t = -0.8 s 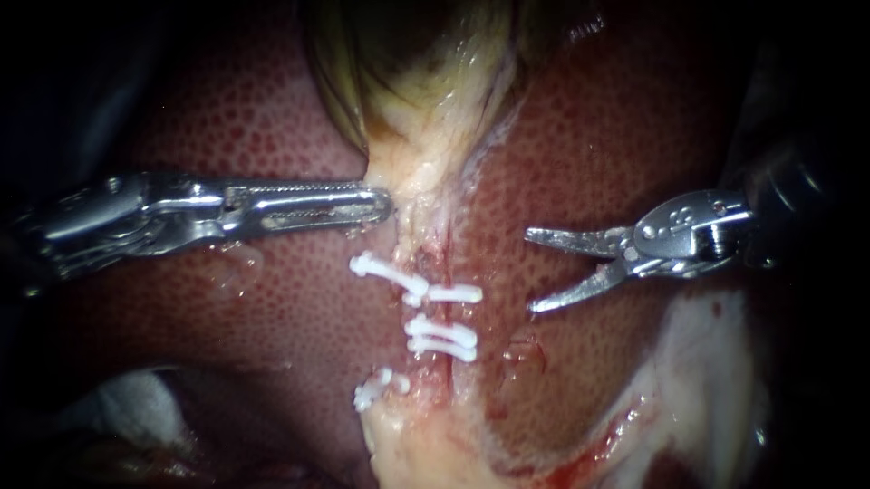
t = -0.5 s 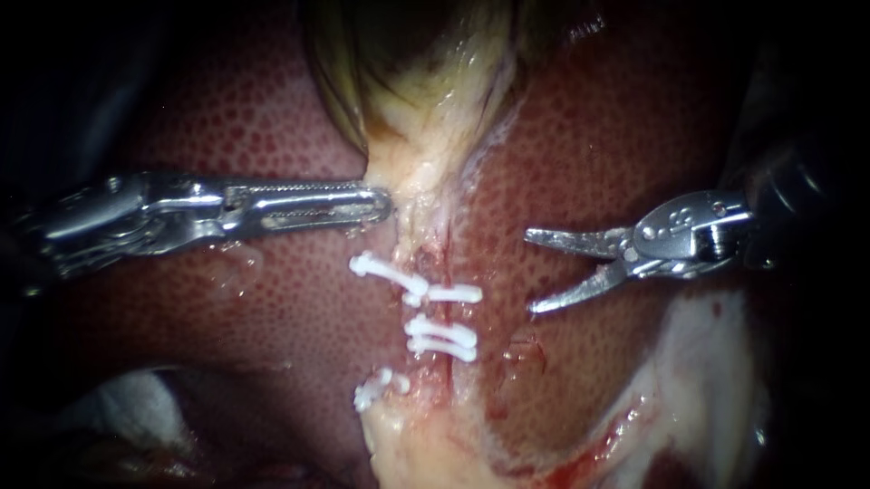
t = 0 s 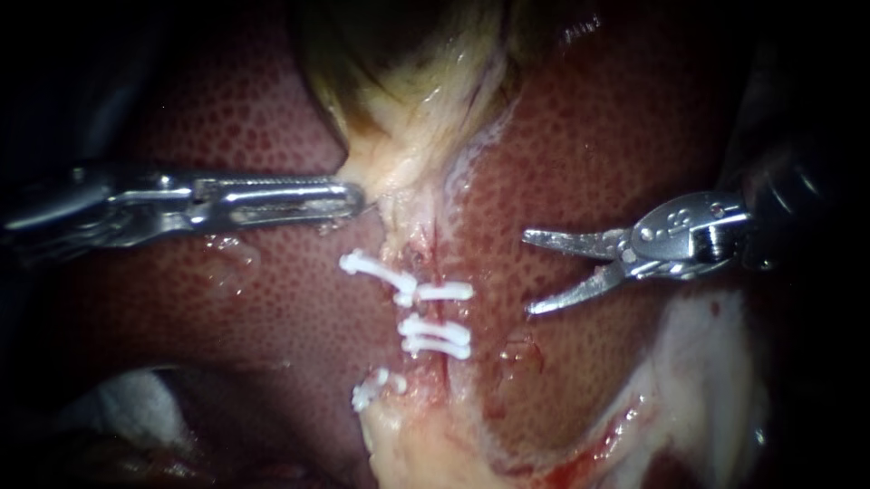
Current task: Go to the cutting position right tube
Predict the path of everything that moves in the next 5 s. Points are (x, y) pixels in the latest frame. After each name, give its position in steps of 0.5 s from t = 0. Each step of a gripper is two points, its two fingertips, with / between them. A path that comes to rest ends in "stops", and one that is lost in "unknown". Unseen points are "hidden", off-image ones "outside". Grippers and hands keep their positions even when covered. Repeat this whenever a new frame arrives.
clipped pink tissue tube: (436, 310) (429, 309) (422, 308) (415, 307) (415, 307) (409, 309) (404, 311) (398, 313) (388, 313) (379, 313) (371, 314)
left gripper: (362, 193)/(362, 205) (340, 177)/(340, 191) (318, 162)/(318, 177) (296, 147)/(296, 163) (295, 147)/(295, 163) (295, 145)/(295, 161) (295, 143)/(295, 159) stops
right gripper: (522, 236)/(527, 311) (507, 245)/(507, 316) (492, 254)/(487, 321) (477, 262)/(466, 326) (457, 296)/(450, 353) (431, 302)/(423, 355) (405, 308)/(396, 357) (381, 313)/(371, 359) (361, 313)/(354, 360) (342, 314)/(338, 362) (326, 315)/(325, 363)

